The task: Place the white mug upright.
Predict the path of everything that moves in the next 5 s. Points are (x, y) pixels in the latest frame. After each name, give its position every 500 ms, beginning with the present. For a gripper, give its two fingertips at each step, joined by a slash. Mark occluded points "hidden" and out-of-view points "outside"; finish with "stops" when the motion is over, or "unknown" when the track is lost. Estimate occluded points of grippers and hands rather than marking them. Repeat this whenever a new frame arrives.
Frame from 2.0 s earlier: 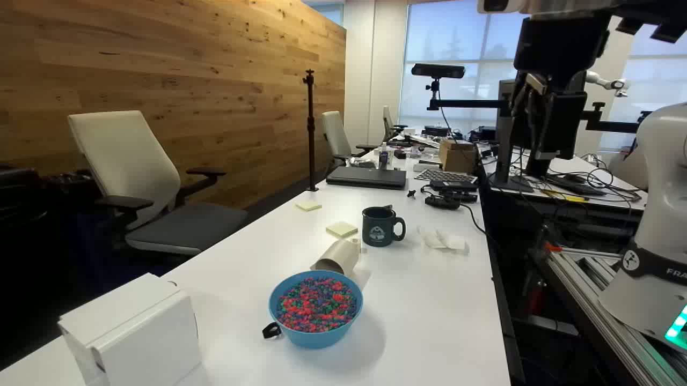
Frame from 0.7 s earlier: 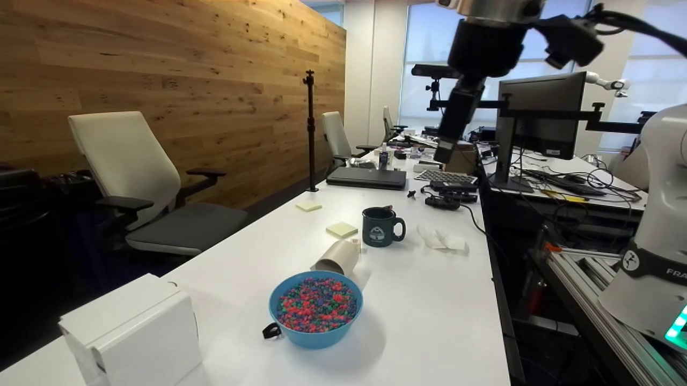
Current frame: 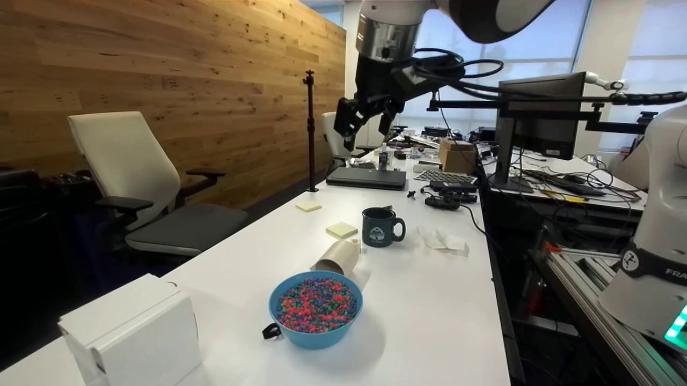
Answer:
gripper: (380, 133)/(348, 147) (374, 154)/(343, 169) (373, 165)/(342, 182) (371, 170)/(341, 188) (356, 198)/(329, 219) (347, 213)/(320, 235) (344, 223)/(319, 247) (343, 229)/(320, 256) (345, 231)/(324, 258) stops

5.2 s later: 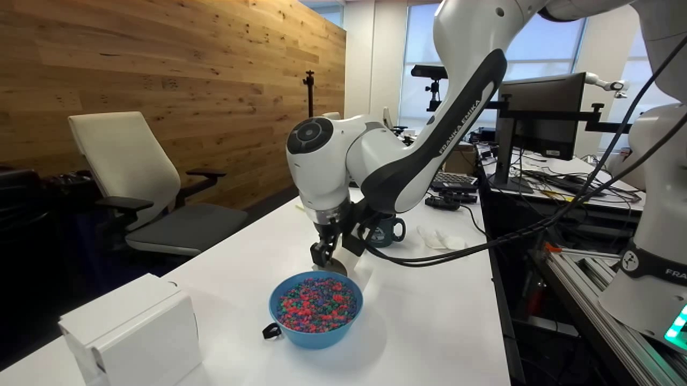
white mug: (339, 259) (338, 258) (338, 255) (338, 252) (341, 247) (339, 244) (334, 241) (330, 243) (319, 247) (304, 252) (299, 254)
gripper: (346, 232)/(329, 261) (345, 228)/(329, 258) (345, 222)/(332, 253) (345, 215)/(332, 246) (346, 218)/(335, 243) (342, 224)/(337, 233) (336, 221)/(335, 223) (335, 222)/(334, 224) (326, 227)/(324, 228) (316, 232)/(314, 233) (313, 236)/(311, 236)

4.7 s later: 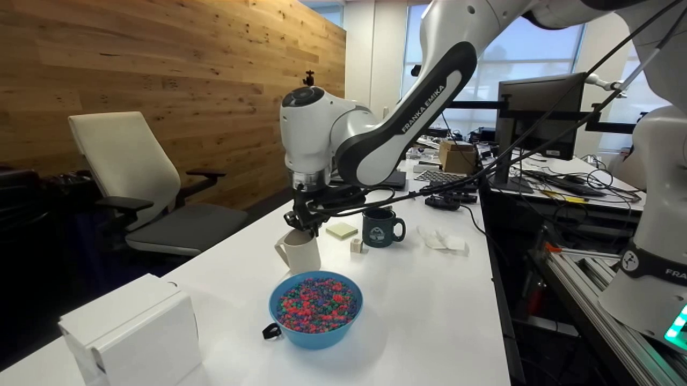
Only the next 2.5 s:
gripper: (314, 234)/(312, 234) (313, 237)/(311, 237) (315, 238)/(311, 239) (325, 236)/(302, 241) (334, 213)/(298, 219) (357, 182)/(326, 196)

